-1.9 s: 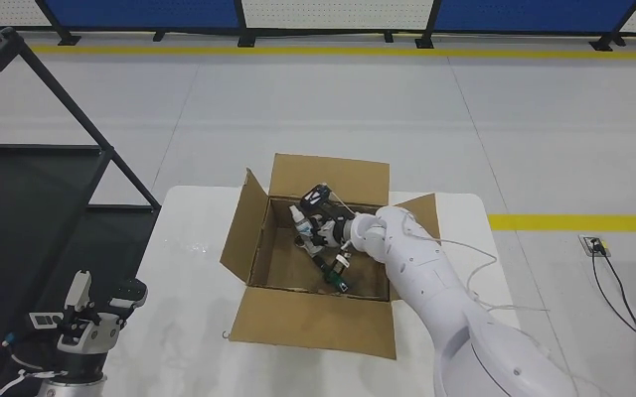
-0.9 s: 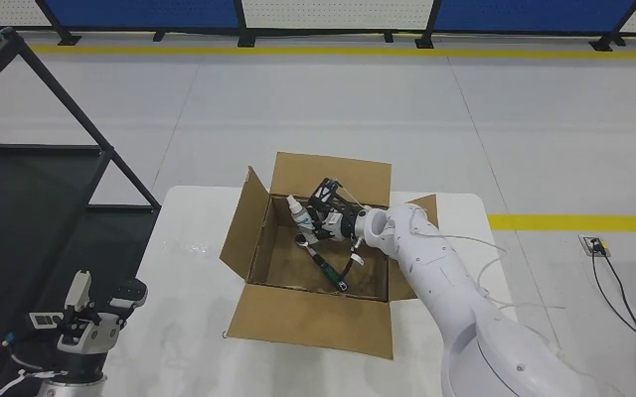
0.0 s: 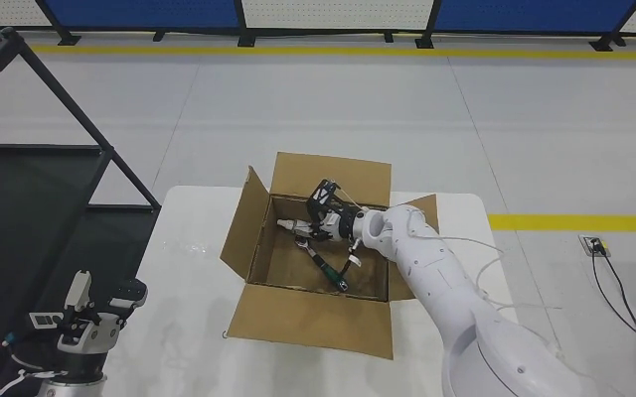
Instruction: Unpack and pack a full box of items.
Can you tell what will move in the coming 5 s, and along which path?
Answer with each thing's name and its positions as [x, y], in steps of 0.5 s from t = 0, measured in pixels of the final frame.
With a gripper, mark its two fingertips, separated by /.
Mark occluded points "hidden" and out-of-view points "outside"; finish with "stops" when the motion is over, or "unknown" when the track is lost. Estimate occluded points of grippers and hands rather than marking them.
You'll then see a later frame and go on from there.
robot's right gripper: [294, 235]/[311, 211] [306, 217]/[306, 216] [292, 207]/[293, 206] [288, 214]/[296, 199] [281, 229]/[304, 174] [289, 246]/[315, 181] [293, 264]/[316, 197] [291, 265]/[312, 199] [299, 261]/[329, 211] [301, 269]/[331, 222] [300, 272]/[333, 231]

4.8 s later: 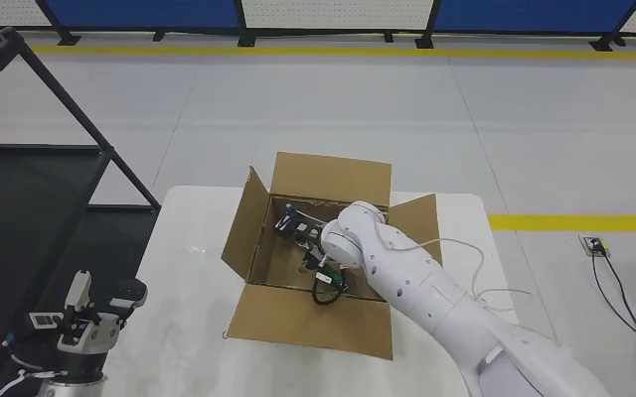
white spray bottle: [302, 229] [302, 229] [302, 229] [302, 229] [302, 229] [302, 229] [302, 229] [300, 235] [297, 241] stops
open cardboard box: [323, 248] [323, 248] [323, 248] [323, 248] [323, 248] [323, 248] [323, 249] [322, 253] [321, 258] stops
robot's right gripper: [299, 274]/[330, 231] [299, 274]/[333, 233] [307, 271]/[328, 248] [310, 268]/[326, 252] [311, 274]/[330, 257] [291, 275]/[308, 251] [275, 274]/[300, 237] [289, 308]/[312, 256] [294, 291]/[325, 244] [301, 281]/[329, 244] [302, 279]/[317, 257]

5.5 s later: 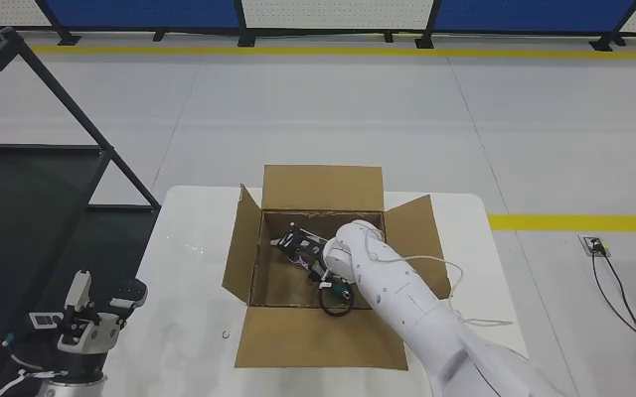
green-handled ratchet wrench: [321, 275] [324, 271] [329, 269] [339, 272] [345, 273] [344, 274] [343, 274] [340, 268] [334, 257] [332, 254] [347, 247]
robot's right gripper: [305, 279]/[320, 259] [309, 280]/[319, 266] [310, 260]/[310, 259] [331, 269]/[331, 268] [335, 273]/[336, 272] [335, 277]/[341, 269] [335, 278]/[343, 268] [332, 268]/[333, 266] [320, 251]/[321, 250] [318, 248]/[320, 246] [312, 243]/[313, 241]

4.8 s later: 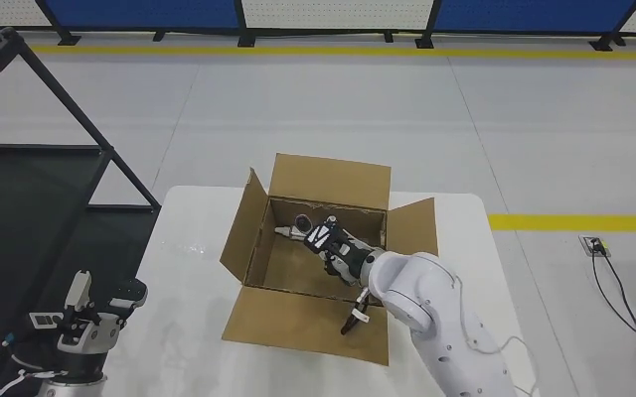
green-handled ratchet wrench: [336, 255] [364, 235] [418, 262] [472, 288] [460, 312] [453, 315] [452, 317] [452, 317] hidden hidden [452, 317]
robot's left gripper: [137, 283]/[78, 273] [137, 283]/[78, 273] [137, 283]/[78, 273] [137, 283]/[78, 273] [137, 283]/[78, 273] [137, 283]/[78, 273] [137, 283]/[78, 273] [124, 284]/[60, 277] [105, 290]/[29, 288] [108, 291]/[32, 289] [101, 291]/[23, 289]
robot's right gripper: [318, 248]/[320, 246] [338, 223]/[340, 221] [469, 224]/[472, 223] [467, 279]/[469, 279] [454, 304]/[456, 303] [442, 307]/[455, 306] [446, 275]/[491, 273] [394, 255]/[464, 215] [296, 238]/[345, 197] [296, 241]/[343, 203] [289, 257]/[329, 225]

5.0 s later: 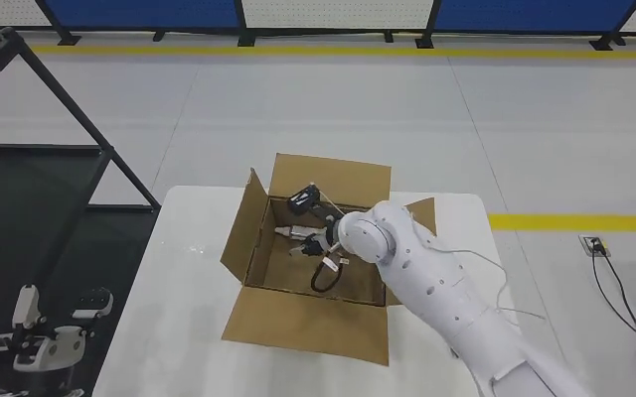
white spray bottle: [300, 234] [300, 234] [300, 234] [300, 234] [299, 235] [295, 236] [294, 237] [294, 239] [292, 244] stops
robot's right gripper: [289, 257]/[329, 225] [289, 260]/[330, 233] [293, 267]/[331, 237] [294, 267]/[331, 238] [291, 268]/[329, 239] [291, 274]/[322, 238] [291, 279]/[323, 242] [285, 268]/[317, 232] [293, 289]/[317, 246] [276, 277]/[309, 240] [281, 270]/[314, 243]

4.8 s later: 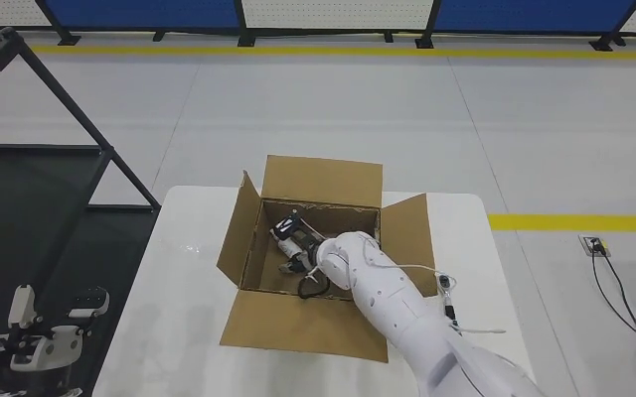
white spray bottle: [289, 247] [290, 247] [293, 241] [292, 240] [305, 237] [310, 237] [331, 223] [396, 247] [462, 271] [495, 290] [482, 304]
robot's right gripper: [278, 272]/[315, 240] [292, 260]/[302, 252] [297, 252]/[305, 244] [297, 253]/[305, 244] [312, 257]/[321, 247] [315, 257]/[325, 247] [328, 244]/[338, 234] [463, 255]/[474, 248] [493, 300]/[503, 300] [490, 304]/[500, 304] [473, 323]/[483, 324]

